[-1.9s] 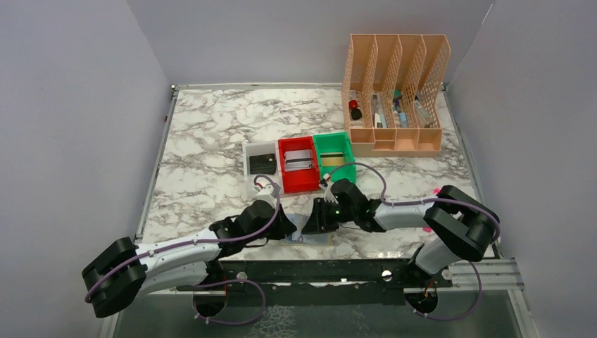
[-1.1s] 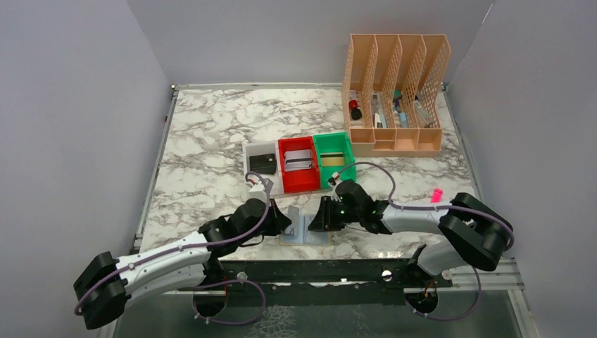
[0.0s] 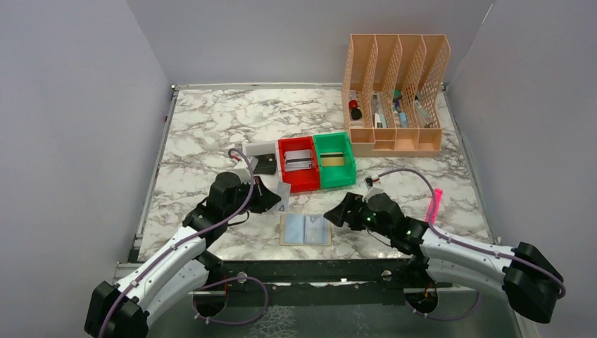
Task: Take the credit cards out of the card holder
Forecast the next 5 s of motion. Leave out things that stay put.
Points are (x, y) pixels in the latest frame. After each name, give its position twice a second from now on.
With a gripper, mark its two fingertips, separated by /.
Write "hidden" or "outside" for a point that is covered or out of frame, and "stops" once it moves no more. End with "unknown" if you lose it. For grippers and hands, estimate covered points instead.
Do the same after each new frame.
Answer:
silver credit card: (282, 198) (294, 207) (298, 208) (298, 211) (298, 213) (310, 206) (318, 200) (308, 175) (299, 162) hidden hidden
robot's left gripper: (280, 197)/(280, 197) (290, 208)/(290, 208) (293, 208)/(293, 208) (295, 212)/(295, 212) (294, 213)/(294, 213) (288, 196)/(299, 200) (247, 175)/(273, 179) (232, 175)/(259, 177) (224, 173)/(252, 172) (221, 173)/(249, 171) (219, 173)/(247, 171)
robot's right gripper: (325, 214)/(340, 216) (316, 214)/(326, 212) (305, 219)/(309, 216) (303, 216)/(304, 215) (303, 217)/(303, 217) (311, 210)/(311, 210) (325, 204)/(325, 204) (315, 184)/(315, 184) (304, 154)/(304, 154) stops

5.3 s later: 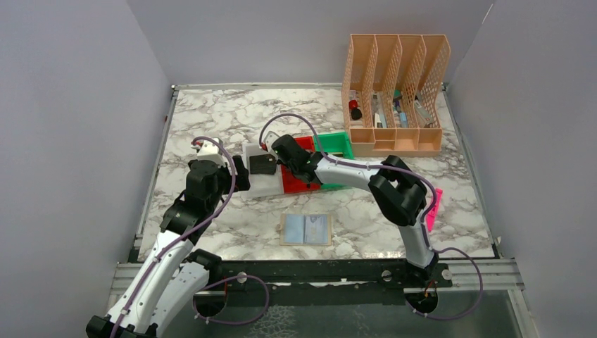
robot's left gripper: (219, 173)/(246, 170) (219, 173)/(246, 170) (219, 173)/(246, 170) (220, 173)/(247, 171) (216, 176)/(244, 172) (223, 178)/(250, 175) (281, 202)/(300, 208) (289, 227)/(298, 229) (289, 235)/(294, 236) stops
robot's right gripper: (300, 155)/(301, 154) (299, 159)/(303, 154) (298, 163)/(303, 154) (309, 179)/(322, 173) (315, 218)/(325, 214) (316, 228)/(324, 225) (316, 232)/(323, 229) stops

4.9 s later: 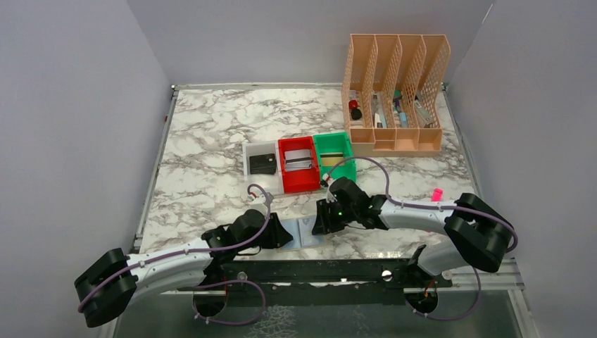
robot's right gripper: (313, 232)/(319, 230) (312, 233)/(315, 232) (310, 232)/(314, 231) (310, 234)/(314, 233) (305, 233)/(309, 231) (309, 233)/(314, 231) (302, 233)/(307, 231) (309, 229)/(315, 228) stops

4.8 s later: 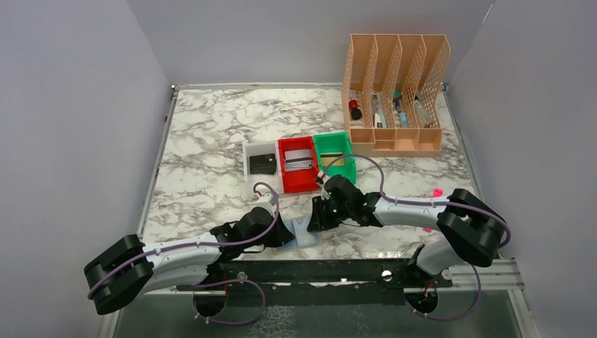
robot's left gripper: (293, 237)/(294, 237) (293, 237)/(294, 237) (291, 238)/(292, 238) (288, 235)/(289, 235) (280, 238)/(284, 238) (280, 238)/(284, 238) (281, 239)/(283, 239) (281, 239)/(283, 239) (282, 239)/(283, 239) (283, 238)/(285, 238) (272, 227)/(275, 227)
robot's right gripper: (308, 230)/(313, 228) (304, 230)/(309, 228) (298, 230)/(302, 229) (289, 235)/(292, 233) (302, 229)/(311, 225) (302, 234)/(310, 230) (286, 232)/(293, 229) (303, 233)/(312, 229) (301, 236)/(308, 233) (292, 233)/(298, 230) (271, 233)/(276, 229)

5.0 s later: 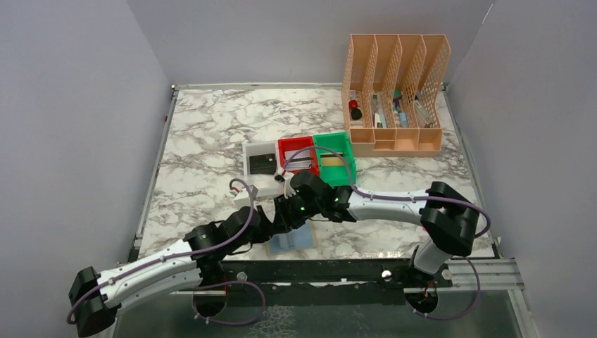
card holder with blue pockets: (290, 236) (290, 237) (290, 236) (290, 237) (290, 237) (290, 237) (294, 234) (308, 225) (319, 218) stops
robot's left gripper: (274, 227)/(276, 227) (266, 226)/(271, 225) (276, 234)/(282, 234) (255, 225)/(261, 222) (245, 227)/(253, 224) (248, 224)/(256, 220) (260, 223)/(267, 220) (273, 229)/(283, 227) (281, 225)/(296, 224) (281, 214)/(297, 212) (294, 212)/(302, 212)
robot's right gripper: (271, 233)/(277, 229) (280, 237)/(286, 233) (287, 243)/(294, 239) (276, 236)/(286, 229) (272, 237)/(283, 229) (277, 233)/(277, 233) (296, 230)/(296, 230) (315, 215)/(315, 215) (316, 214)/(320, 212) (301, 218)/(319, 211) (306, 216)/(316, 213)

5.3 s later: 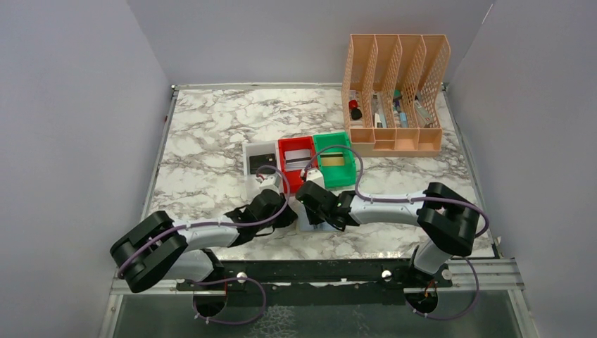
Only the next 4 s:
card holder with blue pockets: (319, 217) (315, 223) (312, 229) (312, 229) (314, 227) (320, 225) (328, 222) stops
robot's left gripper: (296, 216)/(297, 216) (294, 226)/(294, 226) (284, 222)/(293, 221) (293, 218)/(302, 216) (303, 223)/(308, 222) (311, 220)/(316, 219) (330, 212)/(334, 212) (340, 222)/(347, 223) (320, 219)/(329, 219)
robot's right gripper: (308, 215)/(312, 214) (308, 220)/(309, 220) (306, 223)/(307, 223) (307, 222)/(308, 222) (308, 222)/(309, 222) (318, 210)/(327, 208) (340, 203)/(350, 202) (349, 199)/(360, 200) (338, 219)/(348, 219)

